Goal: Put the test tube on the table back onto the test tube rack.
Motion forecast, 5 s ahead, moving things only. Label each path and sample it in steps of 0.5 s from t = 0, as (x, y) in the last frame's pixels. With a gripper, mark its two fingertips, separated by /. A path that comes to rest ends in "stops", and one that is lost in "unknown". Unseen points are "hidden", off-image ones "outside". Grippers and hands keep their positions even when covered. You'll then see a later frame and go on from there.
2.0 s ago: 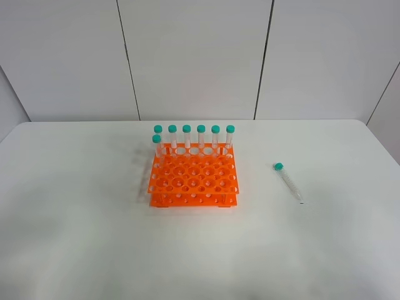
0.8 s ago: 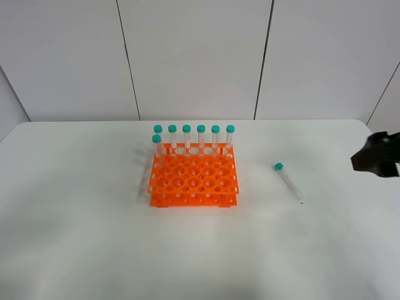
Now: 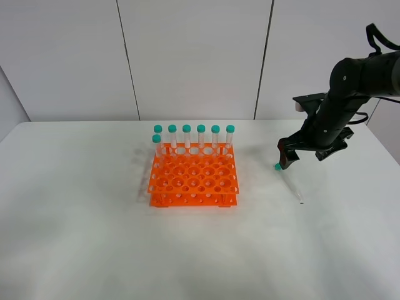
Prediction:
clear test tube with green cap: (289, 181) (289, 181) (289, 181) (289, 180) (305, 154) (300, 136) (260, 150) (225, 164) (208, 172) (207, 172) (205, 175)
left gripper: outside outside outside outside outside outside outside outside outside (50, 133)/(29, 140) (132, 136)/(109, 146)
right gripper: (284, 167)/(321, 159) (278, 185)/(312, 177) (276, 192)/(308, 184) (284, 190)/(302, 185) (304, 163)/(312, 161) (299, 146)/(306, 143) (261, 162)/(268, 158) (227, 176)/(235, 171) (209, 184)/(216, 177) (208, 184)/(215, 177) (206, 186)/(213, 180)

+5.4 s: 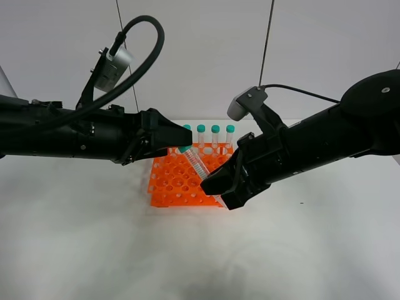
left gripper: (191, 138)/(167, 150) (208, 139)/(181, 150) (208, 140)/(182, 151) (205, 141)/(186, 149) (202, 142)/(187, 148) (200, 143)/(188, 147) stops
right gripper: (204, 188)/(212, 181) (201, 189)/(209, 182) (202, 188)/(210, 181) (202, 186)/(211, 181) (197, 188)/(215, 179) (193, 189)/(219, 178) (197, 188)/(231, 176) (250, 165)/(282, 158) (303, 147)/(339, 140) (340, 155)/(391, 144) (356, 191)/(399, 181)

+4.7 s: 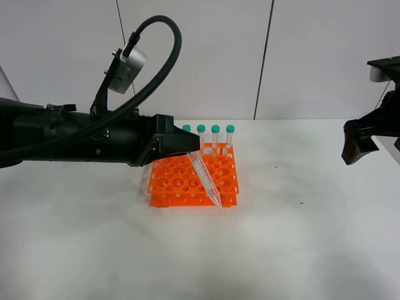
clear test tube with green cap: (204, 175) (204, 175) (204, 175) (204, 175) (204, 175) (204, 175) (204, 175) (187, 157) (164, 133) (164, 127) (173, 128)
left gripper: (198, 143)/(189, 146) (198, 143)/(189, 146) (198, 143)/(189, 146) (198, 143)/(189, 146) (198, 143)/(189, 146) (199, 143)/(190, 146) (199, 143)/(190, 146) (181, 126)/(172, 129) (158, 103)/(149, 107) (164, 108)/(156, 105) (180, 122)/(173, 110)
right gripper: (347, 162)/(399, 148) (361, 208)/(399, 199) (395, 253)/(399, 247) outside outside outside outside outside outside outside outside

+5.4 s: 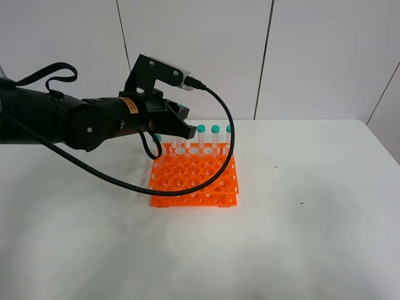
clear test tube with green cap: (179, 128) (177, 131) (174, 135) (171, 138) (172, 132) (173, 137) (174, 146) (173, 154) stops
left gripper: (193, 133)/(186, 114) (189, 136)/(182, 117) (186, 139)/(179, 120) (183, 142)/(176, 124) (183, 133)/(175, 119) (184, 137)/(175, 123) (186, 146)/(177, 131) (186, 152)/(178, 138) (187, 154)/(179, 141) (179, 144)/(171, 133) (163, 125)/(153, 118)

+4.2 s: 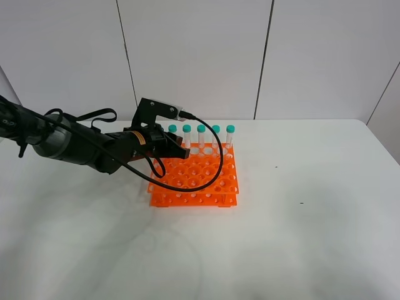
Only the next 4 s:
left gripper: (187, 154)/(180, 141) (171, 135)/(162, 126) (155, 116)/(145, 111) (117, 121)/(98, 119) (63, 142)/(33, 141) (52, 155)/(19, 154) outside outside outside

